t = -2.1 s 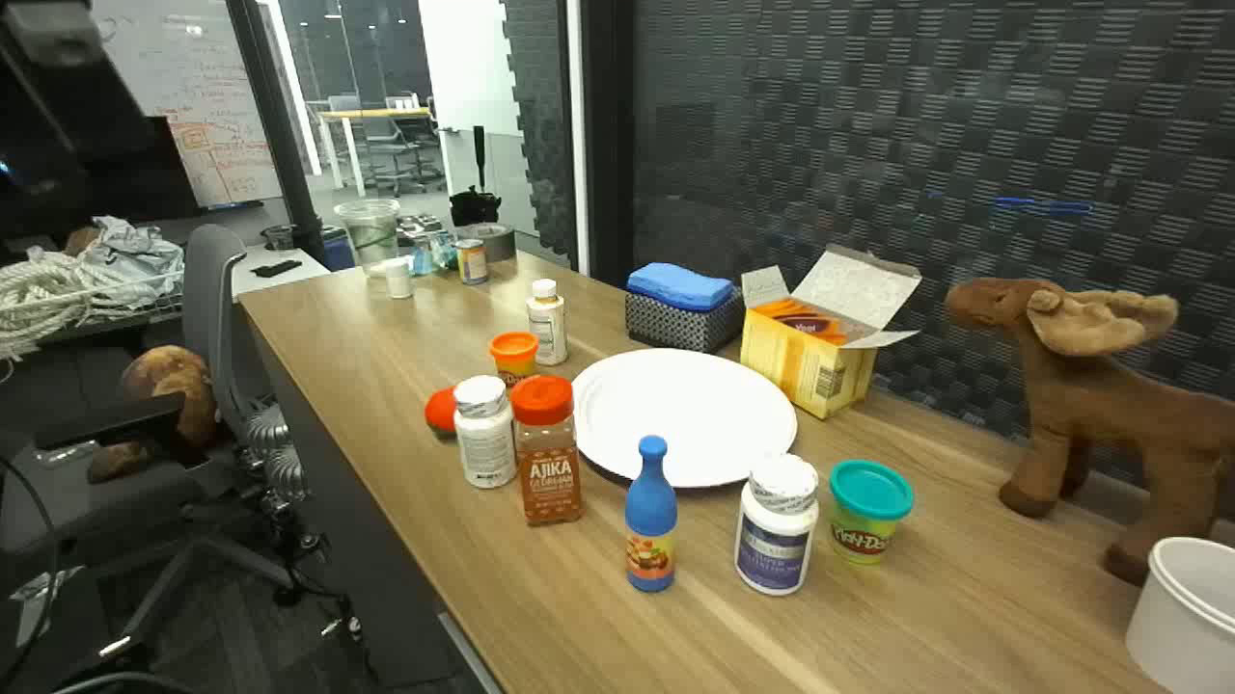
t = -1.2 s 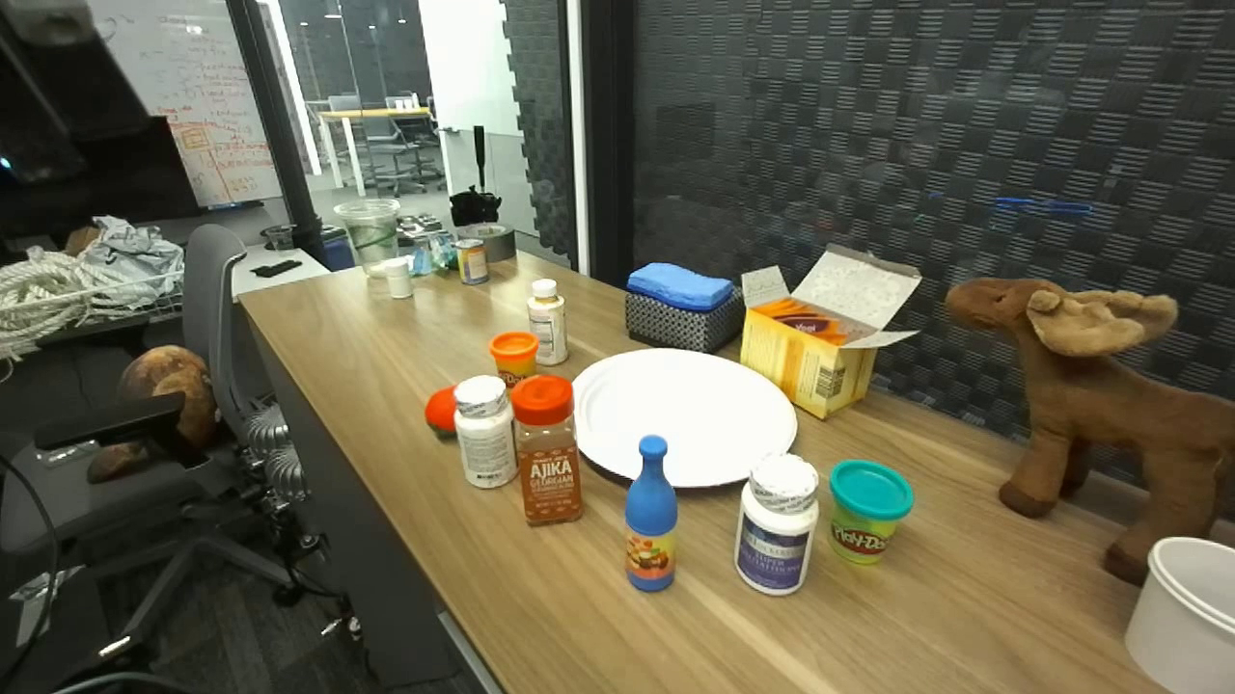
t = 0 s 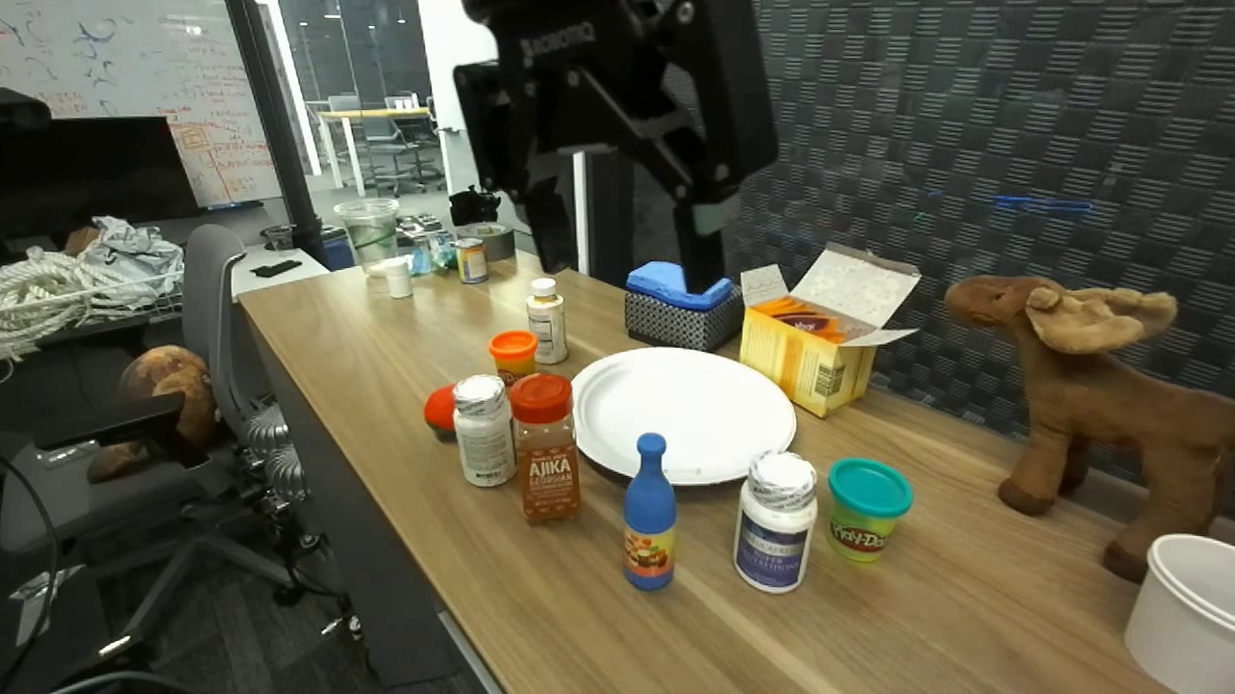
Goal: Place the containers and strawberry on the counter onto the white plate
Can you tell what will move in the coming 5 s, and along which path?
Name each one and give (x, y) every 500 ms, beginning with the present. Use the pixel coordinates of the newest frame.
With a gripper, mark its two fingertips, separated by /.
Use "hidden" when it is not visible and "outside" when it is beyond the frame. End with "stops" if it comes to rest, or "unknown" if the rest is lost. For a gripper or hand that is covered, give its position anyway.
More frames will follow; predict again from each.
Play-Doh tub with teal lid: (868, 511) (868, 511) (868, 511) (868, 511) (868, 511) (868, 511) (868, 511) (871, 511) (884, 513) (867, 426) (739, 362)
gripper: (703, 285)/(566, 271) (764, 279)/(617, 271) (763, 283)/(616, 274) (821, 316)/(679, 295) (909, 426)/(765, 376) (952, 476)/(808, 415) (967, 516)/(828, 450) (949, 536)/(829, 474) (928, 529)/(853, 489) (916, 429)/(843, 403) (769, 362)/(715, 347)

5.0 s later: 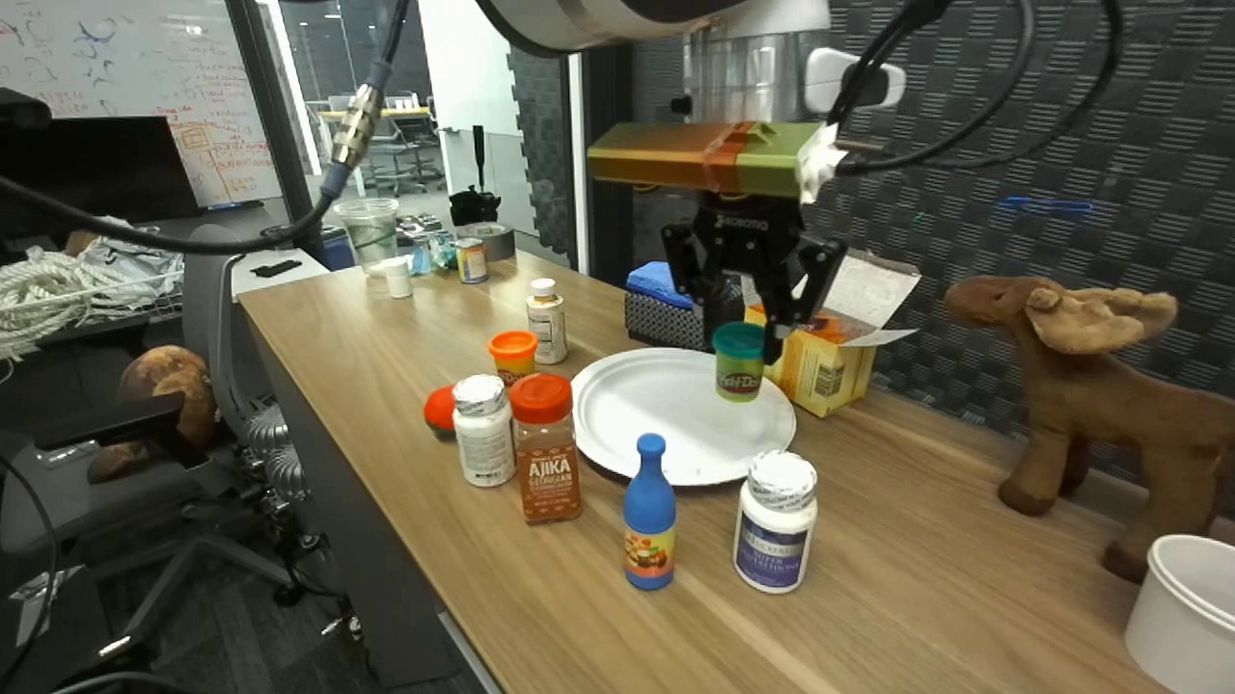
Play-Doh tub with teal lid: (739, 362) (724, 368) (708, 374) (713, 372) (719, 374) stops
gripper: (769, 362)/(715, 347) (708, 387)/(661, 376) (721, 373)/(675, 364) (739, 364)/(693, 357) (747, 373)/(700, 363) (787, 306)/(703, 295) (874, 229)/(768, 225) (951, 357)/(803, 322) (847, 447)/(746, 377) (813, 507)/(744, 415) (801, 528)/(751, 443)

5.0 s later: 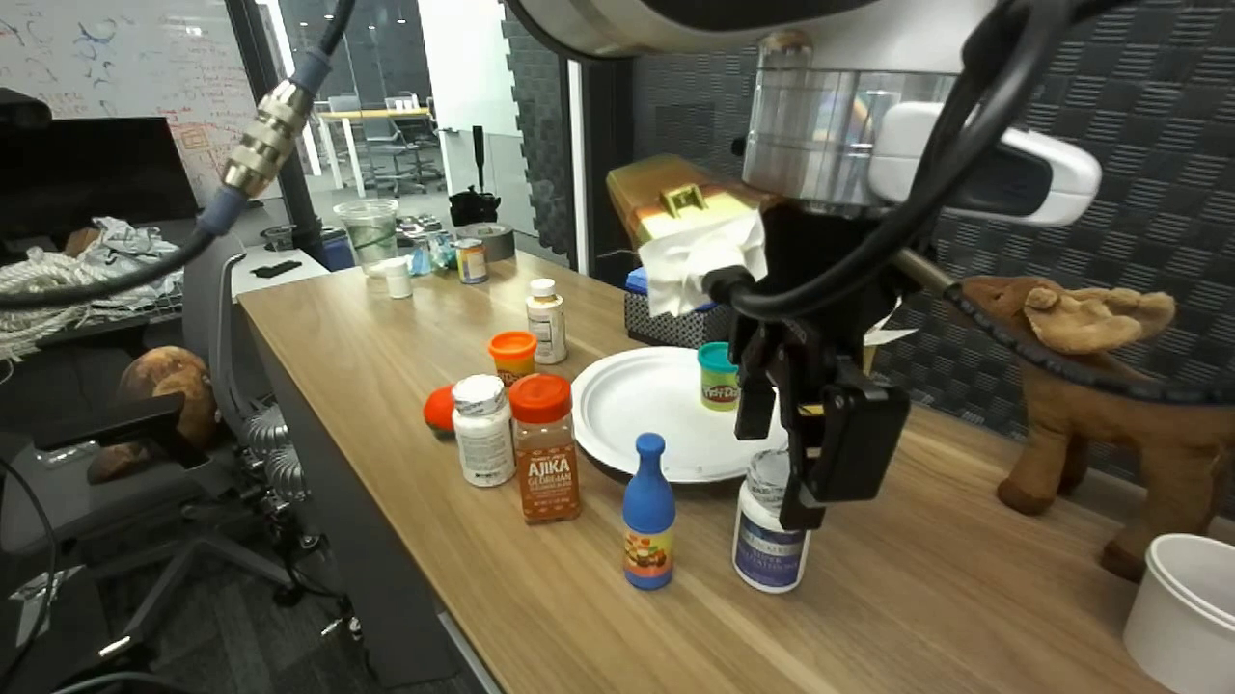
white pill bottle with purple label: (776, 522) (783, 516) (832, 422) (767, 370) (753, 401) (742, 396) (731, 390) (738, 392) stops
gripper: (801, 528)/(751, 443) (799, 518)/(772, 471) (849, 409)/(814, 376) (779, 355)/(750, 332) (766, 386)/(739, 363) (740, 379)/(715, 357) (741, 378)/(716, 357) (751, 381)/(722, 359) (788, 350)/(724, 315) (696, 288)/(639, 267) (603, 291)/(552, 271)

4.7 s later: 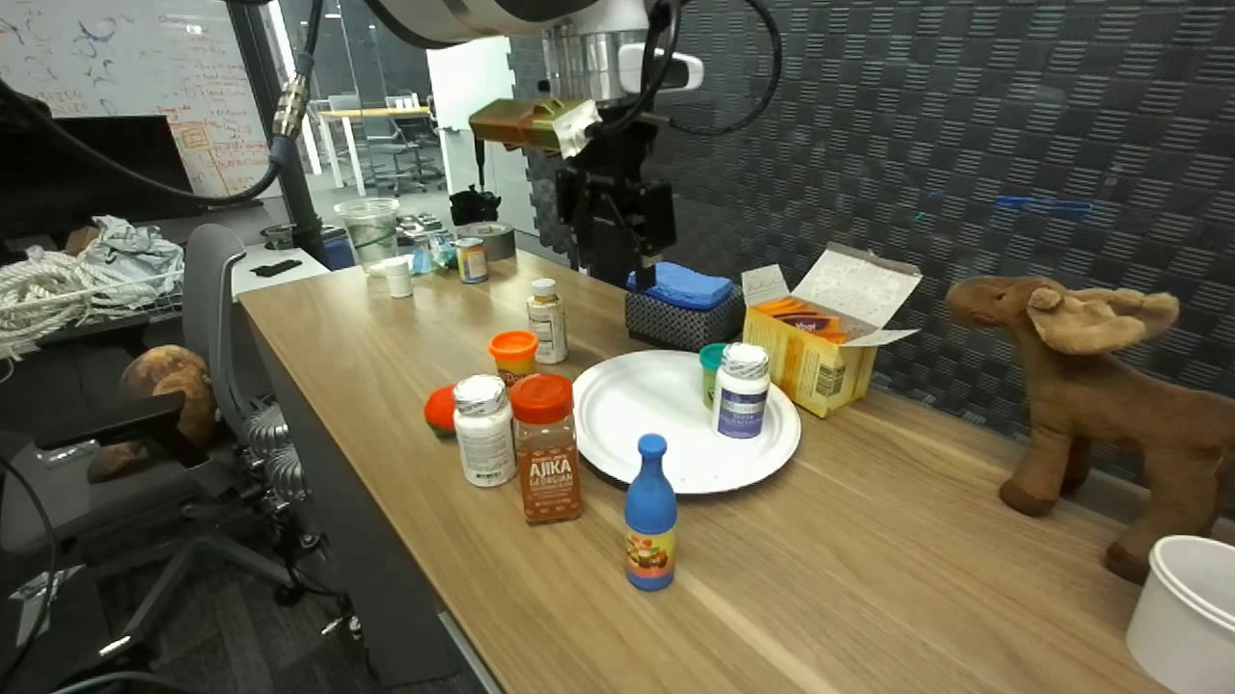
small beige bottle with white cap: (546, 322) (546, 322) (546, 322) (546, 320) (554, 308) (619, 278) (646, 307) (656, 337) (657, 362) (666, 357) (675, 353)
gripper: (644, 288)/(590, 269) (578, 297)/(528, 277) (554, 315)/(523, 301) (549, 310)/(526, 301) (557, 299)/(534, 291) (621, 262)/(594, 257) (660, 296)/(632, 288) (655, 323)/(628, 312) (659, 350)/(634, 338) (674, 341)/(650, 328) (690, 330)/(642, 309)

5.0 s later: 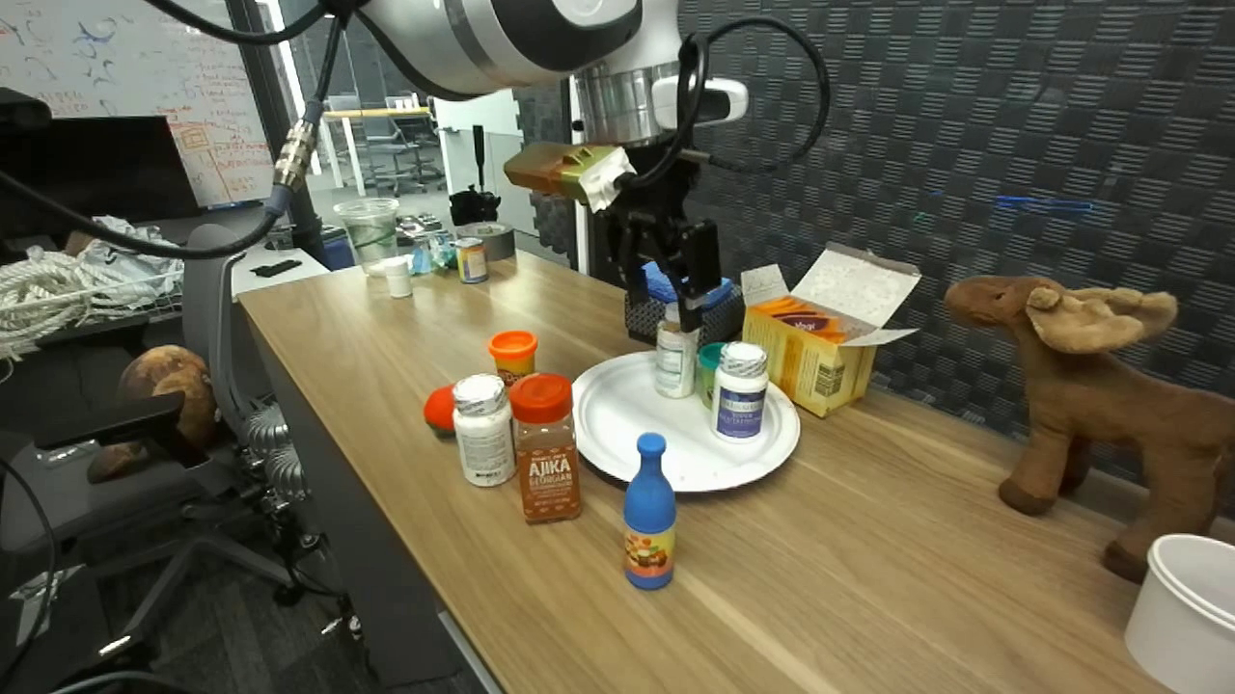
Play-Doh tub with orange lid: (515, 360) (515, 360) (515, 360) (515, 360) (515, 360) (515, 360) (516, 360) (530, 341) (574, 322) (608, 332) (626, 359)
gripper: (690, 330)/(642, 309) (640, 289)/(593, 270) (550, 341)/(509, 317) (517, 354)/(478, 329) (517, 357)/(476, 330) (520, 362)/(478, 334) (515, 369)/(491, 353) (528, 352)/(503, 338) (575, 316)/(546, 305) (617, 335)/(587, 320) (628, 365)/(599, 348)

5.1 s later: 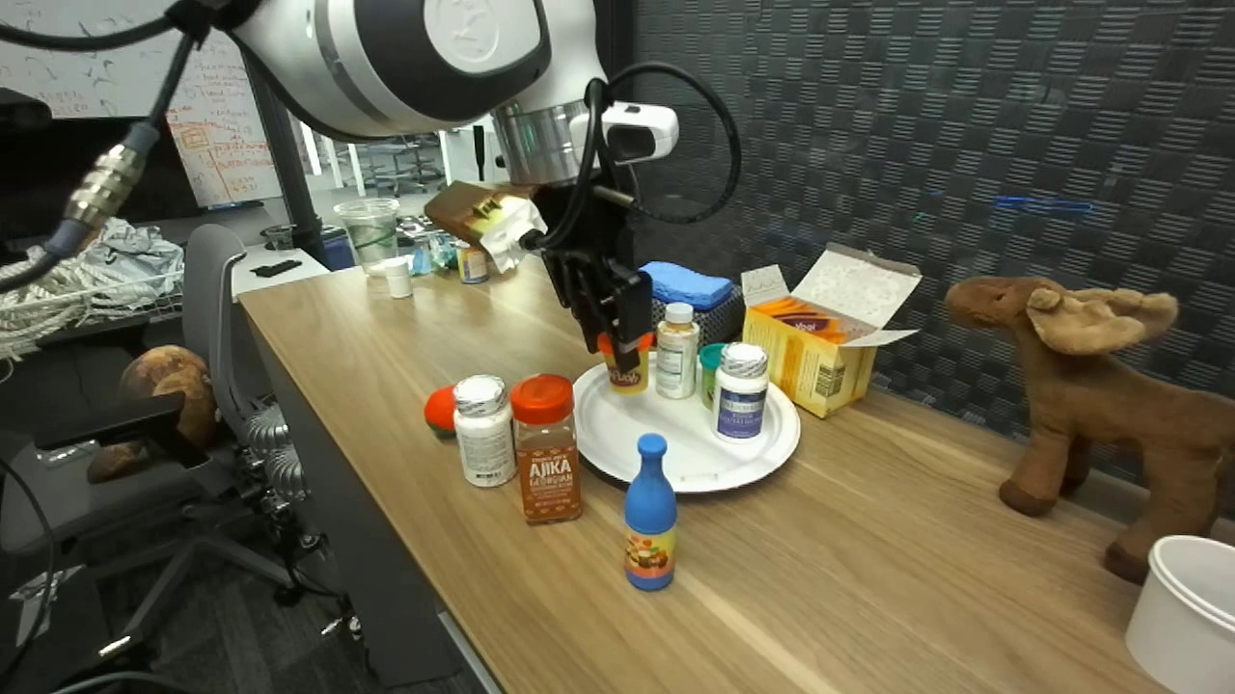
Ajika spice jar with red lid: (546, 451) (546, 451) (546, 451) (546, 451) (546, 451) (546, 451) (546, 451) (546, 451) (549, 450) (558, 440) (560, 414)
gripper: (628, 368)/(600, 351) (629, 386)/(602, 366) (643, 380)/(603, 352) (644, 312)/(593, 288) (598, 275)/(556, 250) (592, 337)/(568, 288) (556, 406)/(550, 341) (544, 450)/(542, 380) (543, 453)/(540, 401) (562, 429)/(558, 394) (554, 387)/(546, 359)

